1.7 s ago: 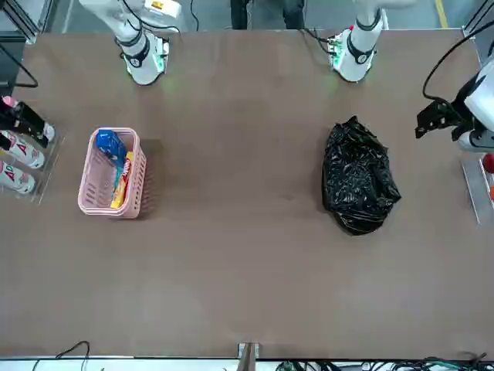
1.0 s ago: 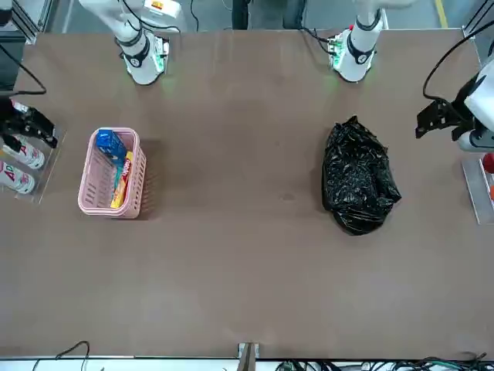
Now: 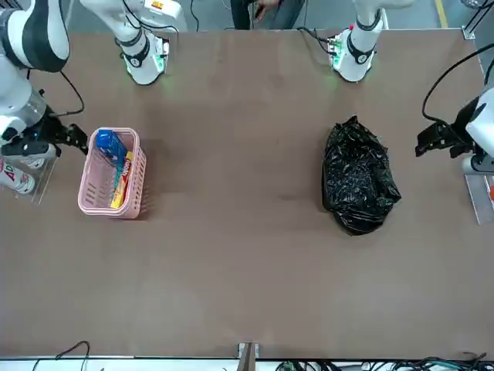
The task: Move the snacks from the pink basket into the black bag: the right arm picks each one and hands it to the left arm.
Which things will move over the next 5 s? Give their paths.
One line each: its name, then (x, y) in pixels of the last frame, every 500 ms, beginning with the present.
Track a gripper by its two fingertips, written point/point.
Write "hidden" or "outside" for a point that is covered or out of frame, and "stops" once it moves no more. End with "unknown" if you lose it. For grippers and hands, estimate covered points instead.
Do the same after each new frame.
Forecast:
left gripper: (86, 154)/(88, 147) (93, 151)/(96, 143) (99, 149)/(102, 140) (102, 147)/(106, 138) (106, 145)/(110, 136) (107, 145)/(112, 135) (108, 145)/(114, 135) (109, 145)/(116, 135) stops

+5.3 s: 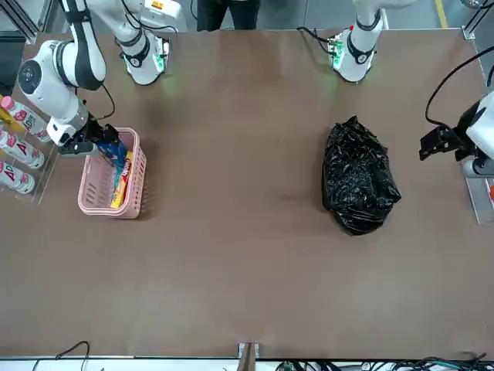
blue snack box: (112, 148) (112, 148) (112, 148) (112, 148) (112, 148) (106, 148) (91, 141) (87, 136) (115, 136) (150, 144) (172, 146)
left gripper: (112, 147)/(120, 138) (112, 147)/(120, 138) (111, 146)/(118, 139) (111, 145)/(116, 139) (110, 144)/(115, 138) (102, 141)/(106, 137) (87, 135)/(91, 130) (80, 129)/(84, 124) (103, 132)/(105, 127) (134, 144)/(135, 140) (156, 147)/(157, 143)
right gripper: (421, 160)/(419, 152) (421, 160)/(419, 152) (421, 160)/(419, 153) (421, 162)/(420, 154) (421, 164)/(421, 156) (423, 166)/(422, 158) (424, 168)/(423, 160) (416, 172)/(416, 164) (384, 176)/(383, 168) (352, 174)/(349, 166) (323, 180)/(316, 171)

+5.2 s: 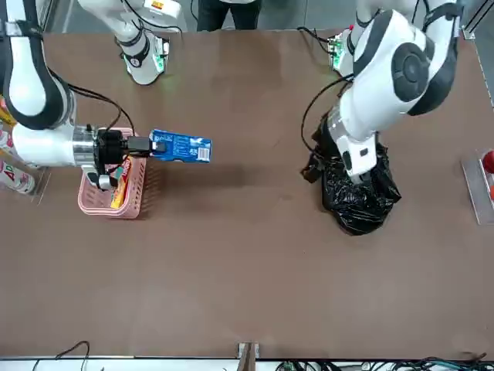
blue snack box: (181, 147) (198, 155) (221, 155) (225, 155) (231, 154) (235, 148) (236, 144) (235, 142) (236, 143) (259, 145) (296, 148)
left gripper: (164, 148)/(165, 145) (183, 157)/(184, 154) (205, 155)/(206, 152) (210, 155)/(211, 152) (216, 151)/(216, 148) (220, 145)/(221, 141) (222, 141)/(222, 137) (222, 140)/(223, 136) (220, 145)/(222, 137) (207, 151)/(211, 138) (190, 154)/(195, 140)
right gripper: (311, 182)/(303, 173) (283, 175)/(274, 166) (264, 179)/(256, 168) (265, 181)/(258, 169) (268, 184)/(261, 171) (272, 188)/(264, 174) (266, 183)/(259, 170) (257, 174)/(251, 158) (254, 169)/(250, 154) (274, 168)/(272, 155) (308, 166)/(308, 155)

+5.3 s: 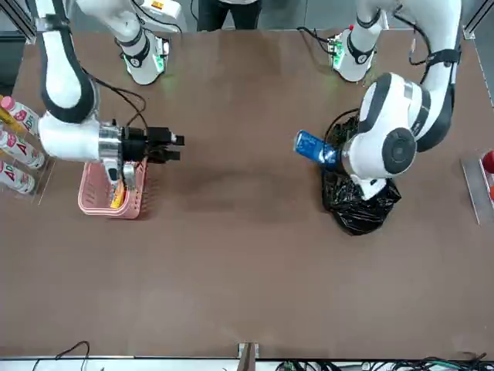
blue snack box: (319, 150) (364, 160) (363, 179) (359, 182) (354, 185) stops
left gripper: (180, 156)/(184, 141) (132, 145)/(145, 128) (101, 138)/(120, 128) (107, 145)/(125, 138) (114, 153)/(129, 149) (118, 160)/(131, 157) (118, 167)/(131, 164) (119, 173)/(131, 169) (118, 177)/(130, 172) stops
right gripper: (329, 165)/(330, 155) (373, 167)/(374, 158) (371, 184)/(372, 175) (368, 189)/(369, 174) (365, 194)/(366, 173) (369, 192)/(369, 172) (385, 180)/(382, 168) (399, 165)/(395, 158) (411, 147)/(409, 138) (412, 142)/(410, 133) (414, 137)/(411, 129)

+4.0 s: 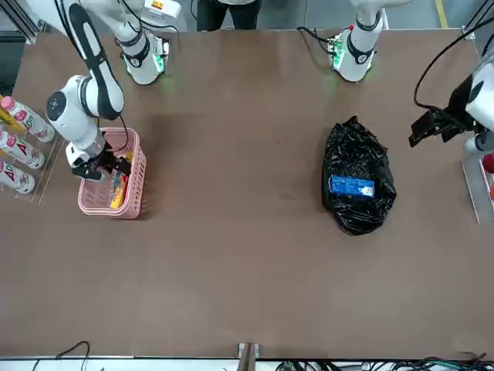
right gripper: (411, 147)/(409, 138) (412, 142)/(410, 133) (414, 137)/(411, 129) (405, 133)/(403, 124) (394, 129)/(392, 121) (390, 128)/(387, 119) (387, 127)/(385, 118) (387, 127)/(384, 118) (386, 128)/(383, 119) stops

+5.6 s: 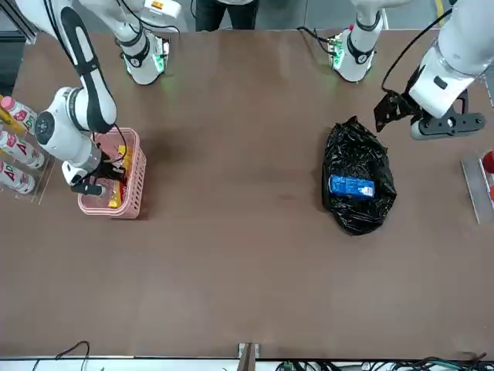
yellow wafer pack: (120, 176) (119, 174) (119, 171) (117, 168) (116, 163) (114, 158) (121, 155) (140, 156) (167, 157) (198, 160) (223, 159)
left gripper: (122, 179)/(125, 175) (120, 176)/(123, 172) (116, 172)/(119, 167) (112, 167)/(115, 162) (111, 161)/(113, 156) (110, 155)/(112, 150) (117, 150)/(120, 146) (138, 147)/(141, 144) (162, 148)/(166, 145) (189, 154)/(192, 151) (214, 157)/(220, 158)
right gripper: (378, 132)/(376, 124) (378, 134)/(376, 125) (379, 134)/(377, 126) (376, 134)/(373, 126) (364, 132)/(361, 124) (351, 130)/(349, 122) (332, 133)/(329, 125) (304, 143)/(299, 135) (298, 150)/(291, 142) (306, 156)/(298, 149) (291, 154)/(283, 147)

